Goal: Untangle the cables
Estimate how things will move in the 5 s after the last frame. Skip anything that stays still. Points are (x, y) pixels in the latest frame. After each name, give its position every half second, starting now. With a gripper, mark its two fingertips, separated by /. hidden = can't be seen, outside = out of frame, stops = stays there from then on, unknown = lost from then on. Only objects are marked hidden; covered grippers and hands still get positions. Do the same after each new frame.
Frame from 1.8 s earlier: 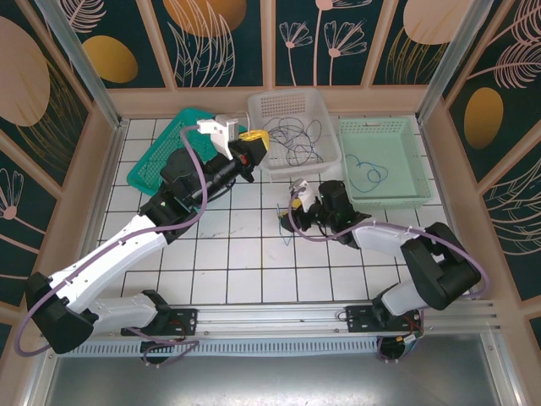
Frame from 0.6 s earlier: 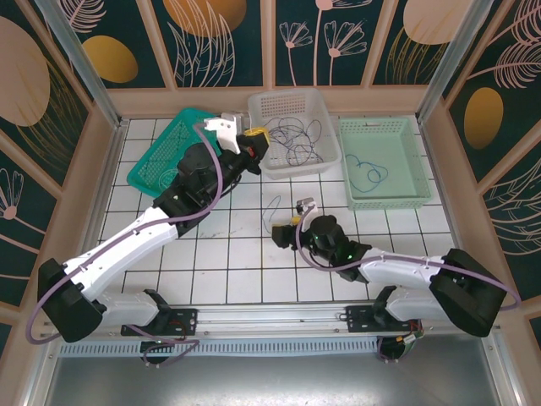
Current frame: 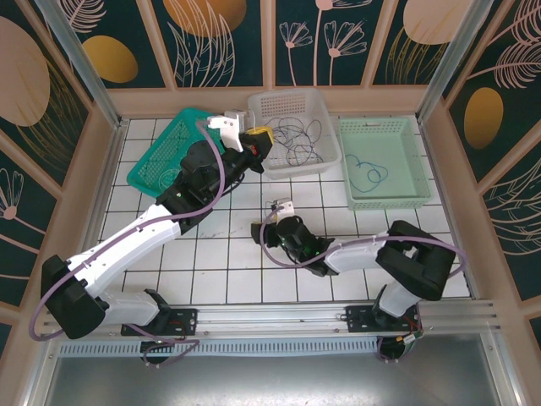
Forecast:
white cable: (260, 149) (260, 149) (261, 149) (255, 146) (226, 130) (203, 158) (196, 170) (202, 169) (205, 170) stops
blue cable: (270, 216) (269, 215) hidden hidden hidden hidden hidden (304, 206) (304, 200) (287, 212) (267, 229)
robot's left gripper: (269, 129)/(269, 129) (270, 129)/(270, 129) (272, 130)/(272, 130) (264, 125)/(264, 125) (214, 97)/(214, 97) (182, 115)/(182, 115) (183, 147)/(190, 147) (188, 160)/(216, 156) (233, 163)/(256, 168) (250, 186)/(266, 191) (249, 193)/(264, 197)
robot's right gripper: (256, 223)/(275, 218) (254, 213)/(273, 210) (256, 211)/(275, 206) (261, 214)/(262, 214) (276, 228)/(276, 228) (276, 225)/(276, 225) (278, 226)/(278, 226) (289, 206)/(289, 206) (287, 204)/(287, 204) (281, 218)/(281, 218) (273, 231)/(278, 228)

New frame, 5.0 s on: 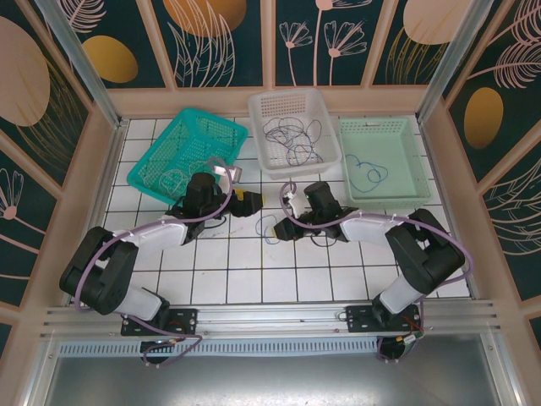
blue cable: (267, 229) (268, 231) (268, 232) (269, 232) (270, 229) (272, 222) (277, 204) (277, 202) (277, 209) (278, 215) (280, 220)
robot's left gripper: (249, 193)/(264, 197) (247, 194)/(262, 197) (240, 196)/(256, 198) (233, 201)/(250, 201) (228, 199)/(246, 199) (235, 204)/(250, 205) (251, 199)/(263, 201) (261, 197)/(270, 199) (264, 194)/(264, 194) (262, 195)/(262, 195) (248, 195)/(260, 198)
robot's right gripper: (273, 231)/(278, 228) (281, 230)/(282, 229) (285, 223)/(289, 221) (276, 231)/(284, 228) (279, 228)/(279, 228) (285, 206)/(285, 205) (294, 196)/(294, 196) (292, 192)/(292, 192) (293, 199)/(293, 199) (291, 210)/(291, 210) (293, 211)/(294, 211)

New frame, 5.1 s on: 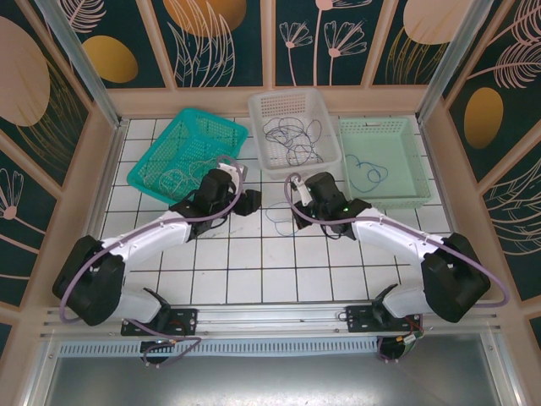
blue cable: (281, 219) (283, 200) (286, 185) (285, 181) (287, 184) (287, 189) (287, 189) (282, 196) (276, 206) (277, 208) (280, 208)
robot's left gripper: (243, 192)/(259, 195) (245, 191)/(252, 185) (271, 181)/(268, 171) (279, 176)/(274, 166) (284, 170)/(278, 159) (283, 166)/(278, 157) (282, 159)/(280, 156) (279, 156)/(279, 156) (287, 157)/(287, 156) (287, 168)/(287, 168) (262, 163)/(288, 165)
robot's right gripper: (295, 209)/(295, 209) (301, 192)/(301, 192) (300, 174)/(300, 174) (294, 179)/(294, 179) (300, 180)/(300, 180) (301, 185)/(301, 185) (302, 186)/(302, 186) (297, 203)/(297, 203) (286, 205)/(286, 205) (286, 210)/(286, 210) (293, 203)/(293, 203)

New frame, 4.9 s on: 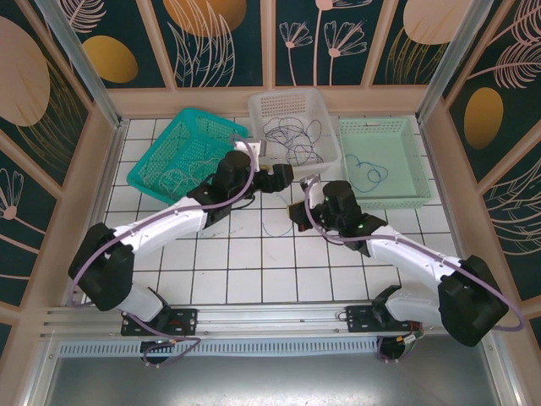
blue cable: (278, 210) (289, 203) (299, 197) (303, 194) (303, 189) (304, 182) (309, 180) (318, 170) (332, 159) (344, 165) (356, 171)
robot's left gripper: (269, 167)/(290, 168) (252, 169)/(278, 174) (289, 200)/(307, 214) (297, 199)/(311, 219) (295, 213)/(303, 225) (301, 217)/(301, 217) (310, 213)/(310, 213) (325, 212)/(326, 212) (299, 202)/(323, 208) (277, 189)/(305, 195) (272, 195)/(300, 201)
robot's right gripper: (288, 208)/(288, 208) (304, 194)/(305, 194) (310, 191)/(310, 191) (309, 195)/(309, 195) (313, 191)/(313, 191) (319, 183)/(319, 183) (324, 181)/(325, 181) (330, 180)/(330, 180) (353, 166)/(353, 166) (380, 165)/(381, 165) (401, 173)/(401, 174)

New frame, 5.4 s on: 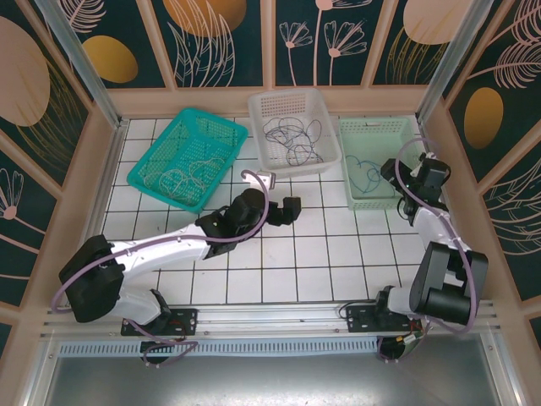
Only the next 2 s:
robot's left gripper: (268, 194)/(296, 198) (221, 186)/(251, 186) (151, 192)/(184, 185) (142, 194)/(173, 188) (148, 183)/(179, 181)
robot's right gripper: (389, 165)/(407, 179) (373, 183)/(398, 190) (372, 180)/(397, 186) stops

